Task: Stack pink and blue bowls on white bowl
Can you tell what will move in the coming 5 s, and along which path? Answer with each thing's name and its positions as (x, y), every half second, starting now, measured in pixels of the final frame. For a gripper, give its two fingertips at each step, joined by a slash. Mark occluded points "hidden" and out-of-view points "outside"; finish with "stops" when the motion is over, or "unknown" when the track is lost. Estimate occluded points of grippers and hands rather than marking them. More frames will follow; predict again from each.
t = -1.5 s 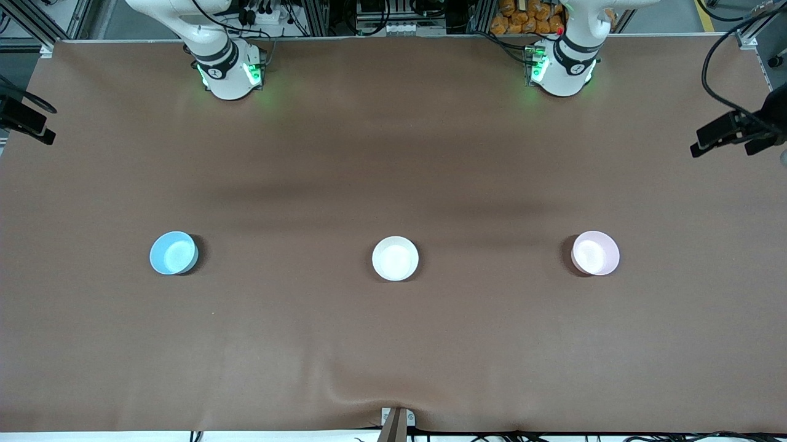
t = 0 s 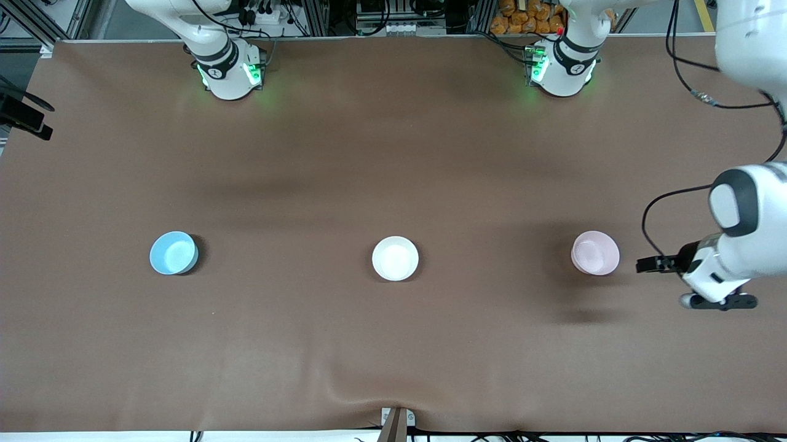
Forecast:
pink bowl: (595, 253) (595, 253) (595, 253) (593, 254) (588, 258) (557, 261) (486, 258) (426, 251) (413, 253) (399, 255) (395, 255)
robot's left gripper: (639, 269)/(676, 268) (616, 266)/(647, 264) (610, 261)/(633, 260) (610, 256)/(622, 255) (612, 257)/(612, 257) (590, 264)/(591, 264) (501, 252)/(502, 252) (436, 252)/(437, 251) (416, 254)/(417, 254) stops
robot's right gripper: outside/(48, 135) outside/(49, 147) (23, 151)/(79, 159) (27, 152)/(83, 159) (26, 151)/(82, 159) (20, 150)/(76, 159) (27, 153)/(82, 160) (25, 154)/(80, 162) (67, 178)/(119, 184) (80, 175)/(140, 179) (41, 200)/(94, 206)

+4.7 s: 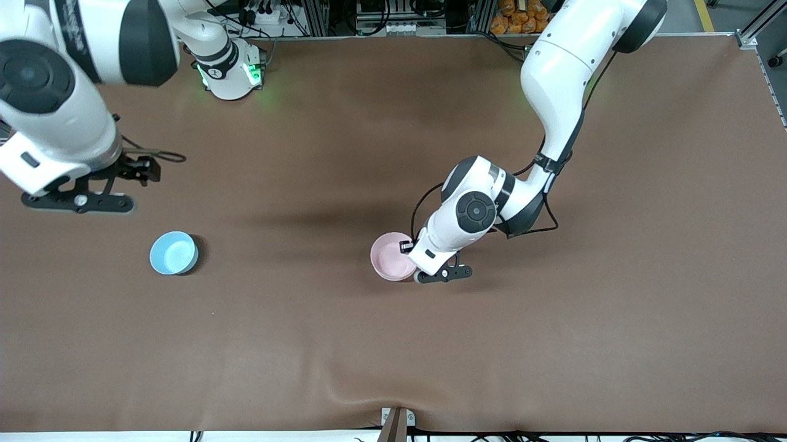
blue bowl: (173, 253) (173, 253) (173, 253) (173, 253) (173, 253) (173, 253) (173, 253) (174, 253) (201, 258) (236, 260) (313, 252)
robot's left gripper: (415, 251)/(416, 251) (415, 250)/(416, 250) (411, 252)/(422, 251) (419, 259)/(453, 254) (503, 274)/(540, 262) (566, 262)/(607, 251) (640, 201)/(688, 194) (670, 152)/(723, 150) (681, 144)/(735, 142) stops
robot's right gripper: (82, 177)/(141, 181) (13, 203)/(64, 209) (42, 229)/(90, 231) (47, 232)/(94, 235) (87, 240)/(129, 240) (114, 242)/(147, 242) (136, 243)/(162, 243) (155, 244)/(167, 244) (165, 254)/(165, 254) (215, 261)/(215, 261) (294, 257)/(295, 257)

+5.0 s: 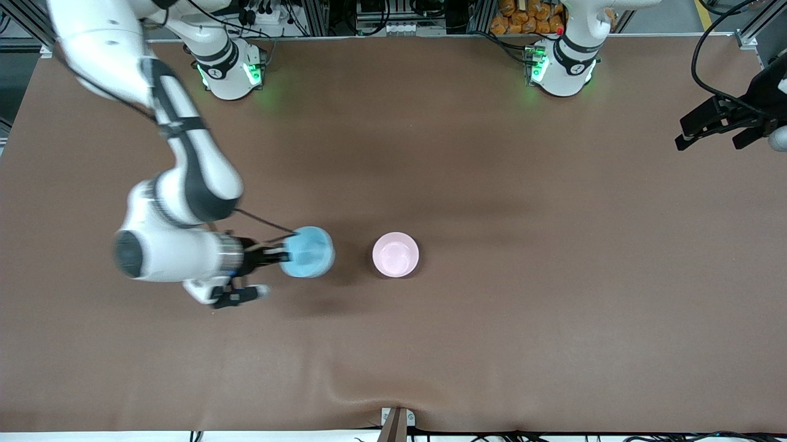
blue bowl: (307, 252) (372, 249) (398, 244) (397, 248) (394, 251) stops
robot's right gripper: (288, 257)/(288, 257) (352, 249)/(353, 249) (384, 238)/(385, 238) (376, 247)/(376, 247) (374, 247)/(375, 247) (358, 249)/(378, 252) (278, 251)/(314, 254) (166, 218)/(206, 218) (63, 185)/(107, 182) (39, 155)/(83, 155) (33, 143)/(79, 144)

